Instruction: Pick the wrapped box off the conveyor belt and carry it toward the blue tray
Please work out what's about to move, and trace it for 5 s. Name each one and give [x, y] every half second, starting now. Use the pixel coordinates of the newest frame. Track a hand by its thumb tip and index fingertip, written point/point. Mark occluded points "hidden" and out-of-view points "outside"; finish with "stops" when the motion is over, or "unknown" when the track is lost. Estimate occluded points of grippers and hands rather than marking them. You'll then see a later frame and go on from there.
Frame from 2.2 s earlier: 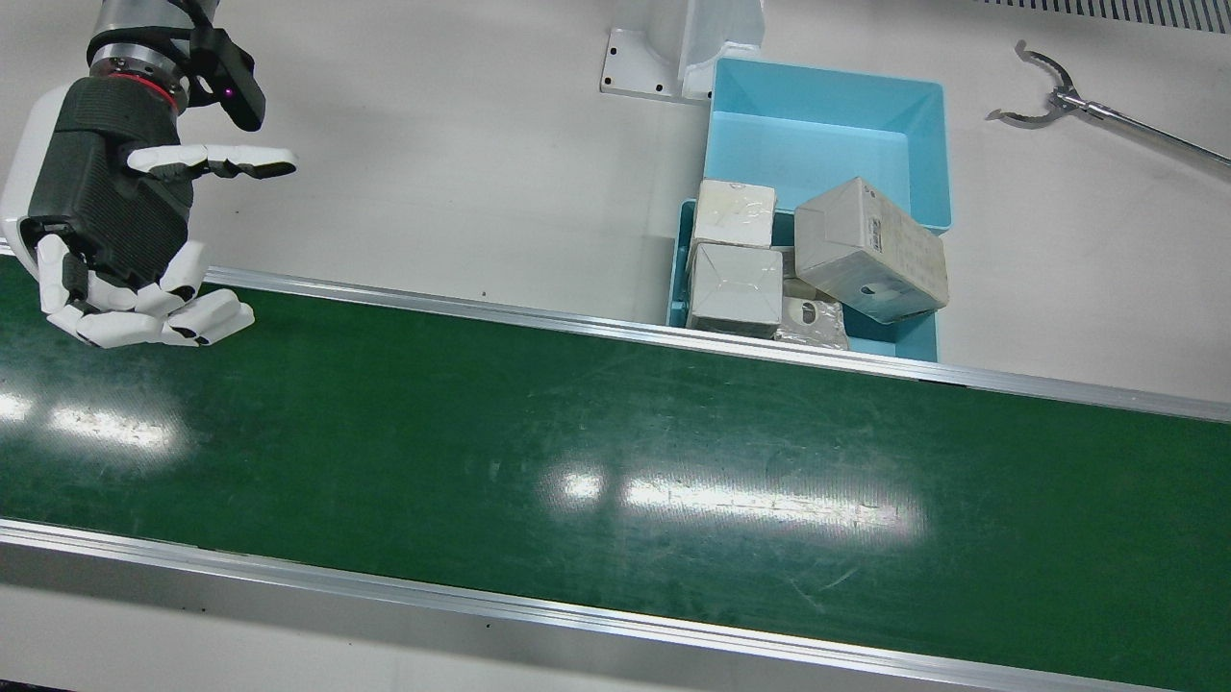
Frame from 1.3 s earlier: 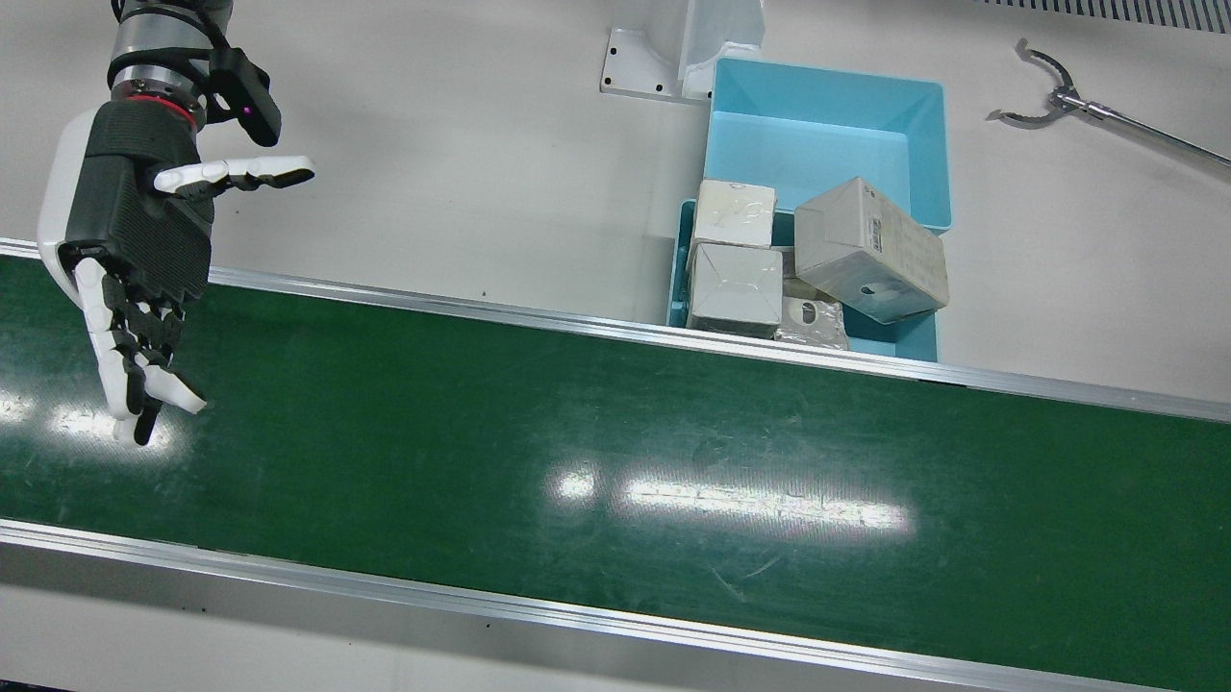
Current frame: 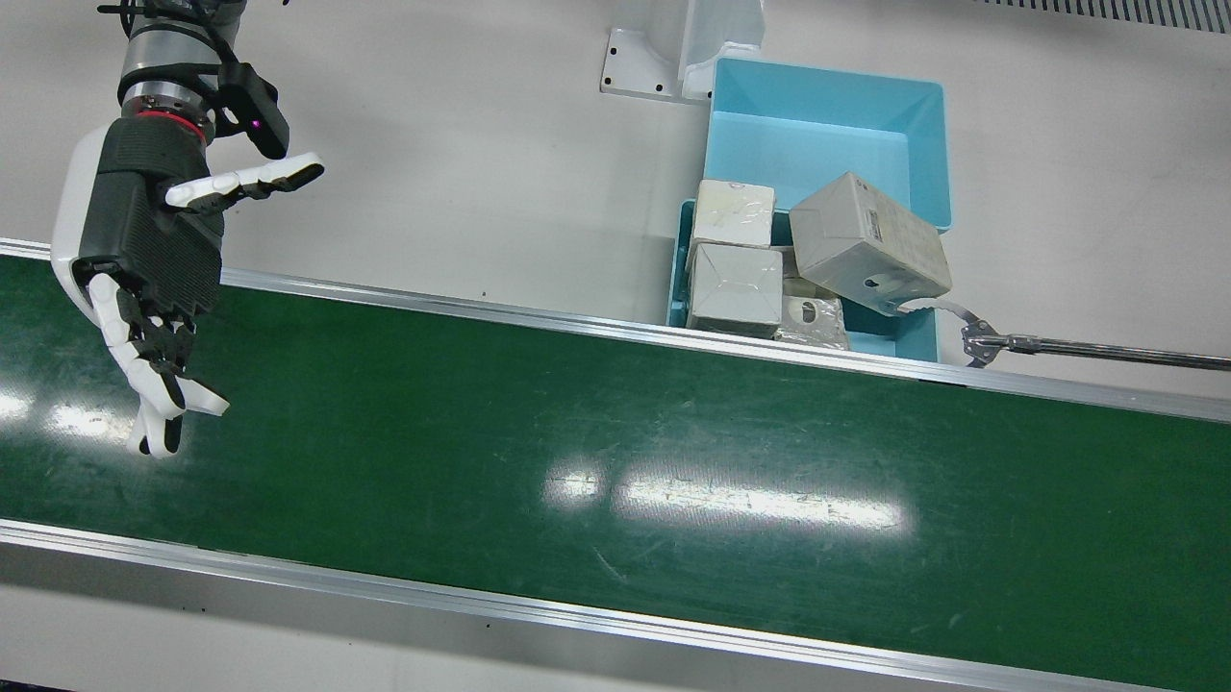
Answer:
large plastic-wrapped white box: hidden hidden hidden hidden hidden [1223, 546] [1210, 537] [1195, 527] [1168, 519] [1131, 512] [1091, 505]
light blue tray: [827, 154] [827, 154] [827, 155] [827, 156] [827, 156] [827, 156] [831, 183] [835, 210] [835, 239] [831, 269] [827, 294]
light blue storage bin: [804, 292] [885, 300] [966, 307] [1047, 315] [1090, 233] [1133, 149] stops
metal reacher tool: [1062, 346] [1111, 333] [1161, 319] [1211, 306] hidden hidden hidden [1039, 315] [1059, 326] [1097, 346] [1129, 364]
wrapped carton with printed label: [869, 244] [940, 241] [1011, 238] [1081, 235] [1101, 170] [1119, 104] stops
small wrapped white box: [733, 221] [812, 239] [891, 257] [970, 274] hidden hidden hidden hidden hidden hidden hidden
small wrapped grey box: [735, 290] [832, 305] [928, 321] [1025, 336] hidden hidden hidden hidden hidden hidden hidden
wrapped box with dark oval mark: [810, 308] [903, 316] [996, 325] [1088, 334] [1145, 264] [1200, 193] stops
five-fingered robot hand: [323, 165]/[175, 413] [324, 168]/[175, 413] [326, 170]/[175, 412] [327, 173]/[175, 411] [328, 172]/[179, 411] [329, 171]/[183, 411] [336, 183]/[195, 422] [343, 195]/[208, 433] [354, 206]/[224, 446] [370, 218]/[243, 459] [383, 228]/[260, 470]

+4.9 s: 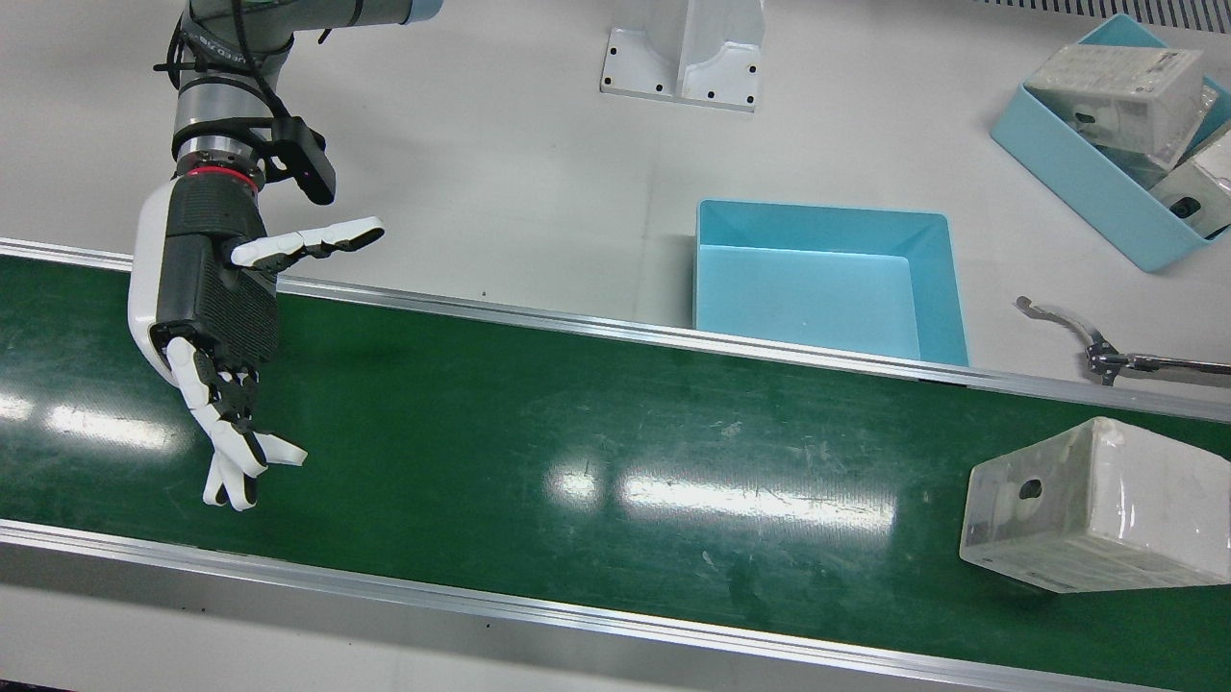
large plastic-wrapped white box: [1098, 506] [1044, 498] [994, 491] [945, 484] [896, 477] [847, 470] [798, 462] [749, 454] [695, 447] [641, 439] [588, 433]
light blue storage bin: [1135, 146] [1135, 146] [1170, 159] [1196, 186] [1210, 222] [1223, 257] [1226, 227] [1222, 144] [1204, 153] [1189, 165] [1189, 165]
wrapped carton with printed label: [1119, 102] [1119, 102] [1160, 118] hidden hidden hidden hidden hidden hidden hidden hidden
five-fingered robot hand: [383, 229]/[260, 471] [383, 222]/[260, 466] [398, 224]/[284, 464] [411, 222]/[306, 465] [419, 218]/[322, 467] [427, 213]/[339, 470] [443, 240]/[353, 480] [464, 292]/[365, 497] [486, 299]/[380, 516] [509, 306]/[399, 535] [549, 321]/[448, 552]

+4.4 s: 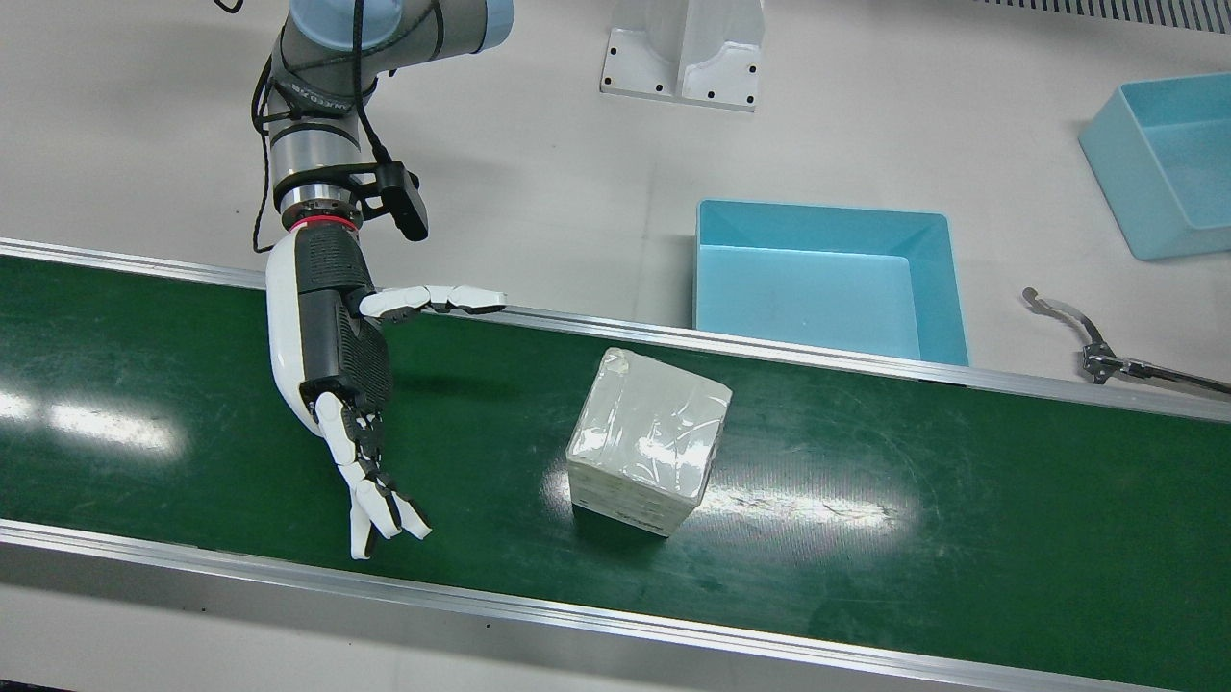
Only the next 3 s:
large plastic-wrapped white box: [648, 440] [595, 434] [552, 420] [555, 377] [557, 333] [658, 249] [767, 169]
five-fingered robot hand: [504, 304]/[392, 532] [543, 319]/[441, 549] [577, 325]/[483, 553] [586, 292]/[493, 499] [594, 259]/[503, 445] [650, 184]/[602, 360] [708, 110]/[708, 281]

